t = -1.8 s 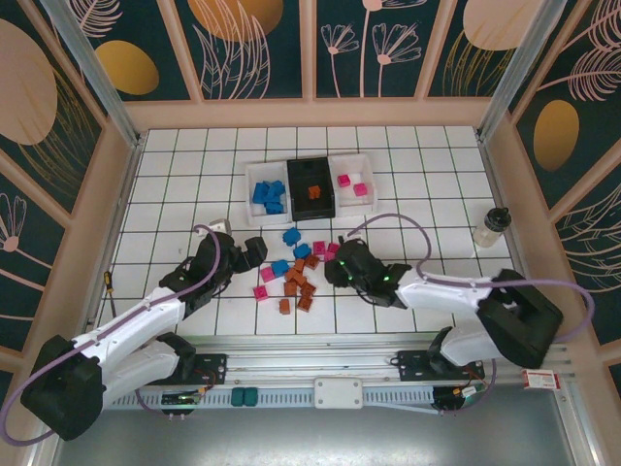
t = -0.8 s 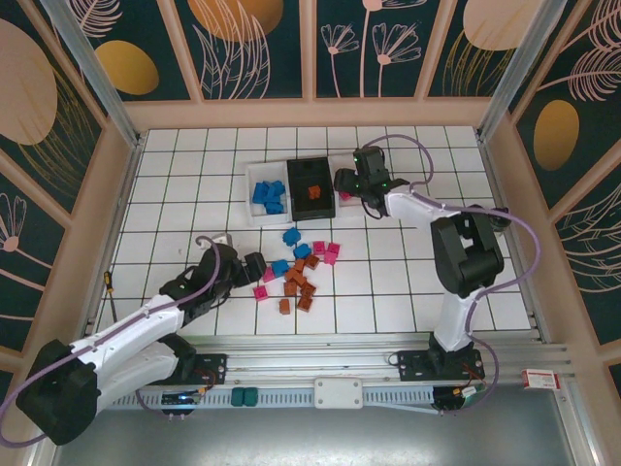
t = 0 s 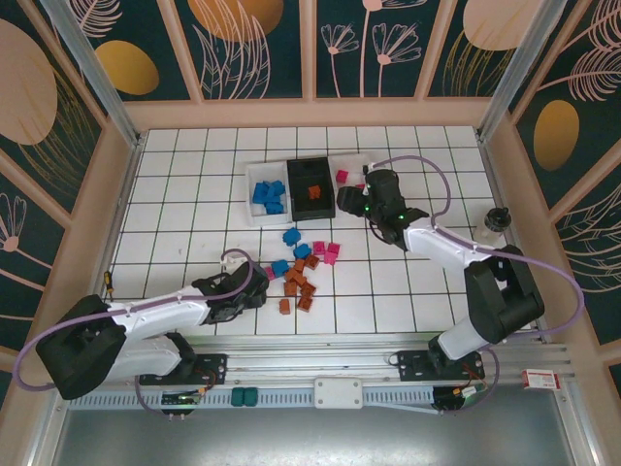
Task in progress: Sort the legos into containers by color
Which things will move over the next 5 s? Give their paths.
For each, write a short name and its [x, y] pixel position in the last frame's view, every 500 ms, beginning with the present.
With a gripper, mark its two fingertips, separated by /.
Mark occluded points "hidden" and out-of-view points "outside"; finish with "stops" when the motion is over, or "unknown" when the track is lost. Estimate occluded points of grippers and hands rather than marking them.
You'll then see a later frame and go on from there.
robot's left gripper: [241, 293]/[259, 291] [262, 279]/[272, 278] [330, 178]/[339, 177] [338, 165]/[365, 165] [303, 176]/[335, 175] [255, 223]/[287, 219] [243, 239]/[274, 234] [237, 252]/[268, 246] [236, 263]/[266, 257] [247, 271]/[272, 269] [252, 269]/[271, 268]
robot's right gripper: [343, 194]/[361, 196] [351, 209]/[369, 212] [359, 228]/[377, 231] [350, 237]/[368, 239] [328, 253]/[347, 254] [323, 255]/[340, 257] [330, 248]/[339, 248] [351, 183]/[360, 185] [342, 173]/[359, 177] [333, 190]/[350, 192] [338, 199]/[355, 202]

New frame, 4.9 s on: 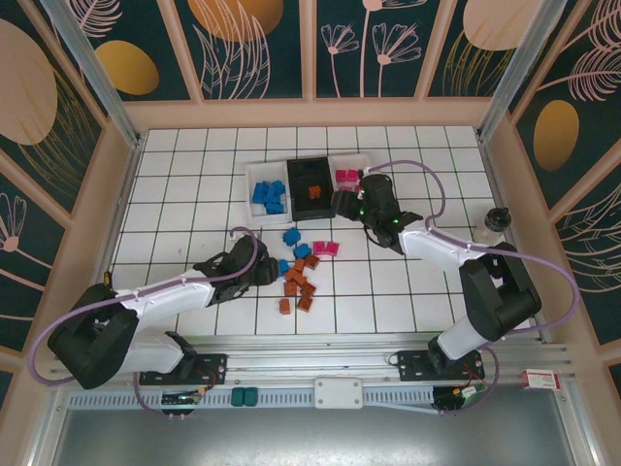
blue lego brick: [280, 267] [282, 264] [283, 263] [283, 263] [283, 263] [286, 255] stops
robot's left gripper: [252, 268]/[271, 266] [256, 265]/[273, 264] [252, 265]/[274, 263] [252, 282]/[275, 282] [252, 280]/[272, 281] [254, 265]/[274, 265] [260, 270]/[272, 269] [289, 233]/[298, 233] [345, 167]/[356, 167] [328, 160]/[360, 159] [268, 205]/[299, 202]
robot's right gripper: [338, 198]/[354, 200] [339, 201]/[356, 204] [339, 200]/[356, 203] [340, 203]/[357, 206] [342, 201]/[359, 204] [345, 202]/[361, 205] [346, 203]/[363, 206] [356, 205]/[373, 209] [360, 213]/[377, 217] [335, 237]/[353, 239] [328, 247]/[343, 249]

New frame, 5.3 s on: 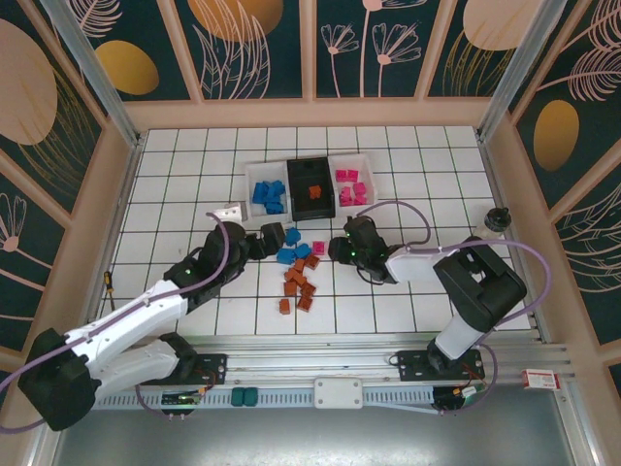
orange lego brick: [284, 306] [284, 306] [284, 306] [284, 306] [284, 306] [284, 306] hidden hidden hidden hidden [316, 178]
robot's left gripper: [247, 231]/[278, 226] [241, 239]/[272, 232] [238, 241]/[270, 234] [237, 243]/[268, 236] [236, 249]/[267, 242] [248, 271]/[277, 268] [272, 305]/[294, 309] [276, 303]/[283, 304] [288, 217]/[295, 218] [304, 174]/[311, 173] [285, 170]/[317, 167]
robot's right gripper: [334, 247]/[345, 248] [331, 241]/[350, 244] [339, 247]/[356, 249] [340, 251]/[350, 252] [346, 182]/[355, 183] [340, 166]/[358, 169] [344, 182]/[362, 185] [344, 185]/[363, 188] [339, 214]/[357, 215] [331, 238]/[349, 237] [313, 264]/[330, 259]

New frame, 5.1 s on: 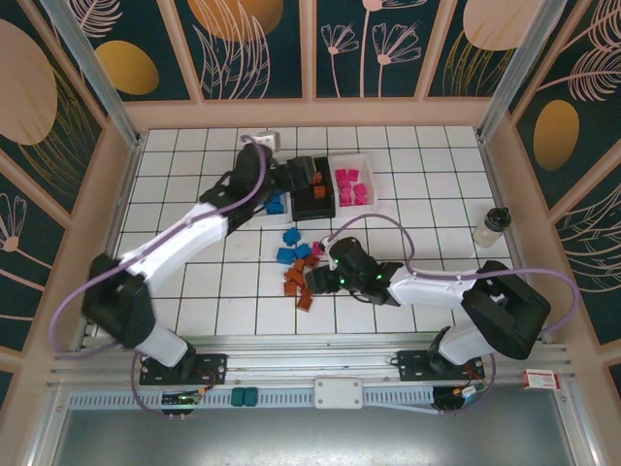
orange lego brick: [305, 303] hidden hidden hidden hidden [306, 202] stops
robot's left gripper: [275, 167]/[307, 163] [229, 222]/[260, 214] [220, 231]/[251, 222] [218, 233]/[249, 223] [222, 245]/[253, 236] [221, 249]/[251, 240] [220, 249]/[250, 239] [219, 250]/[249, 239] [219, 250]/[250, 240] [221, 252]/[251, 242] [239, 266]/[269, 260]
robot's right gripper: [309, 277]/[326, 271] [299, 312]/[315, 300] [296, 311]/[307, 301] [294, 290]/[299, 285] [308, 183]/[315, 182] [297, 195]/[315, 191] [292, 288]/[308, 277] [296, 294]/[312, 284] [299, 290]/[307, 285] [307, 195]/[317, 193] [300, 176]/[318, 176]

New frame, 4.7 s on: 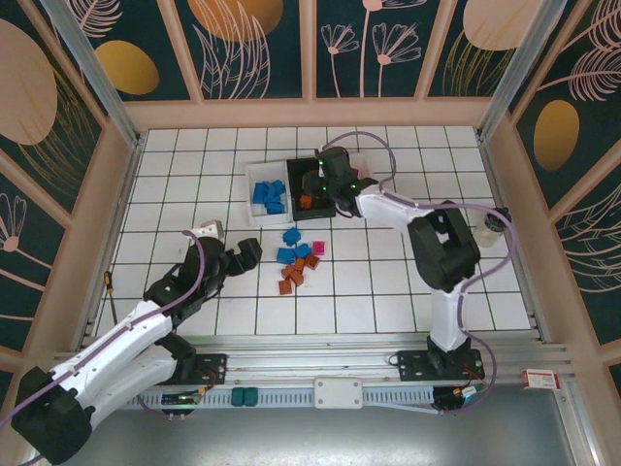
orange lego brick: [284, 287] hidden hidden hidden hidden hidden [310, 192] [310, 192] [310, 192] hidden hidden
robot's left gripper: [224, 253]/[254, 243] [253, 279]/[284, 279] [271, 282]/[294, 284] [275, 284]/[284, 285] [289, 209]/[298, 209] [302, 182]/[313, 182] [281, 170]/[313, 166] [238, 238]/[267, 231] [235, 254]/[265, 248] [248, 263]/[274, 260] [270, 266]/[293, 269]
robot's right gripper: [308, 181]/[318, 181] [308, 186]/[326, 185] [320, 194]/[339, 193] [322, 193]/[341, 193] [334, 210]/[352, 210] [321, 240]/[339, 237] [298, 284]/[313, 276] [290, 280]/[302, 273] [295, 268]/[301, 265] [309, 186]/[315, 186] [307, 186]/[323, 185]

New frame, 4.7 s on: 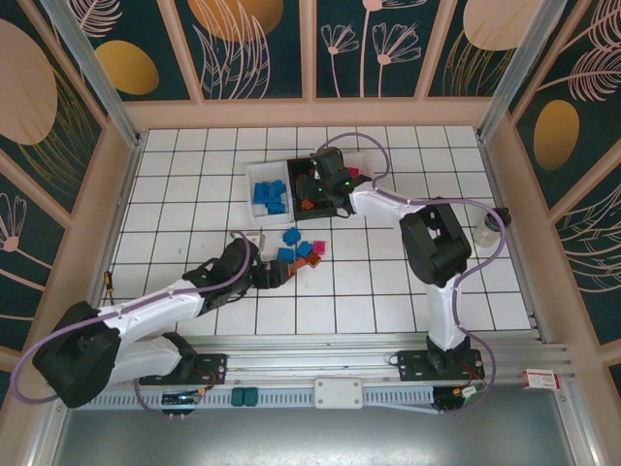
orange lego brick: [288, 272] hidden hidden hidden hidden hidden [310, 182] stops
robot's left gripper: [257, 267]/[284, 268] [276, 268]/[297, 273] [282, 270]/[290, 272] [291, 242]/[297, 243] [310, 181]/[316, 181] [289, 171]/[321, 168] [243, 220]/[274, 214] [231, 231]/[262, 223] stops
robot's right gripper: [303, 187]/[318, 186] [313, 190]/[329, 190] [318, 192]/[335, 192] [330, 211]/[346, 211] [333, 235]/[349, 234] [301, 258]/[319, 253] [289, 260]/[306, 254] [288, 261]/[305, 253] [294, 260]/[310, 253] stops

